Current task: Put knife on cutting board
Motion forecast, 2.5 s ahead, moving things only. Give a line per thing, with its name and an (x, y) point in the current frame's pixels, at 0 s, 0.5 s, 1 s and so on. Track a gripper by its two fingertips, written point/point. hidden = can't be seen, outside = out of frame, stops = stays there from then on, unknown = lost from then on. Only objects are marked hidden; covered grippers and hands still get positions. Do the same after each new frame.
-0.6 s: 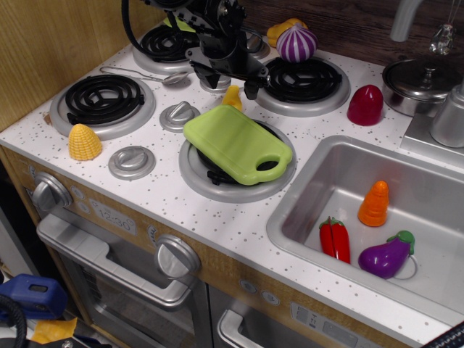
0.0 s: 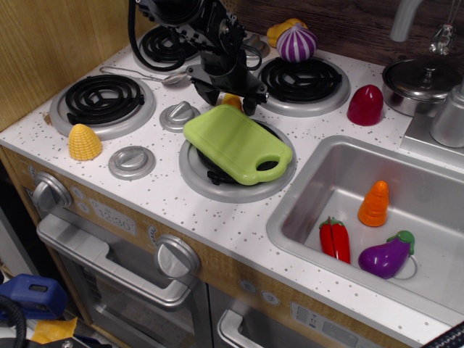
toy knife with yellow handle: (234, 91) (232, 91) (225, 86) (228, 50) (233, 73) (244, 101)
black robot gripper: (212, 104)/(249, 115) (218, 100)/(244, 108) (211, 92)/(234, 102) (212, 59)/(237, 68) (215, 80)/(244, 88) (226, 109)/(255, 115)

